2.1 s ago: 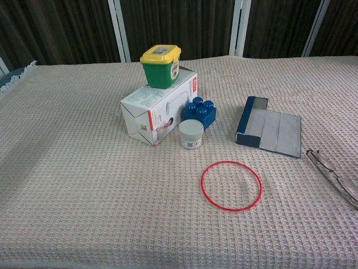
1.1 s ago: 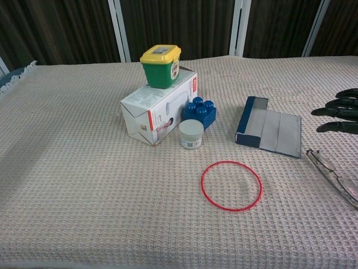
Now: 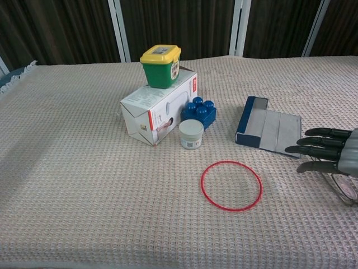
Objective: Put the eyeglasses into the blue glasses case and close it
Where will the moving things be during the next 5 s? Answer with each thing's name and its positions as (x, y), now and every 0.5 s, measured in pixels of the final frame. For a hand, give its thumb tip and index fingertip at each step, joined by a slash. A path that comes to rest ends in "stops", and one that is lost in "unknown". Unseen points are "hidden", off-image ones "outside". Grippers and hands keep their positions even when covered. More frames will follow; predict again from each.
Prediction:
wire-rimmed eyeglasses: (333, 178) (321, 170) (317, 166) (317, 166) (317, 166) (318, 166) (320, 148) (310, 121) (285, 118) (267, 119) (258, 120)
five-fingered robot hand: (355, 202)/(297, 170) (325, 192)/(272, 160) (323, 178)/(280, 150) (340, 165)/(317, 149) (323, 161)/(311, 152) (317, 161)/(315, 159) (320, 144)/(320, 143) (312, 119)/(311, 117) (287, 116)/(286, 114) (268, 118)/(267, 117) (267, 118)/(258, 112)

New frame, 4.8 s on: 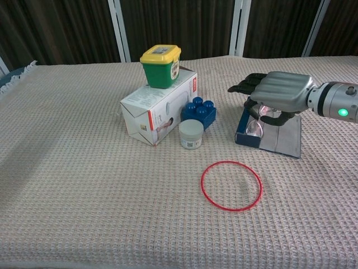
wire-rimmed eyeglasses: (260, 119) (255, 122) (255, 123) (255, 123) (253, 122) (244, 119) (241, 117) (245, 118) (269, 130) (275, 134) (274, 135)
blue glasses case: (269, 128) (269, 128) (269, 128) (269, 128) (267, 127) (258, 123) (251, 119) (253, 120) (275, 131) (282, 135) (278, 135)
five-fingered robot hand: (261, 118)/(258, 118) (276, 118)/(257, 103) (310, 128)/(288, 110) (312, 145)/(293, 128) (298, 144)/(285, 134) (288, 134)/(282, 129) (276, 125)/(271, 122) (275, 129)/(271, 125) (298, 139)/(296, 137) (295, 135)/(293, 130) (280, 127)/(275, 121)

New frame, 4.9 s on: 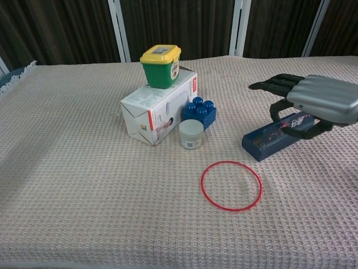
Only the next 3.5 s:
five-fingered robot hand: (282, 129)/(279, 123) (274, 115)/(258, 113) (288, 126)/(254, 92) (308, 146)/(267, 114) (284, 138)/(263, 124) (292, 139)/(253, 101) outside outside

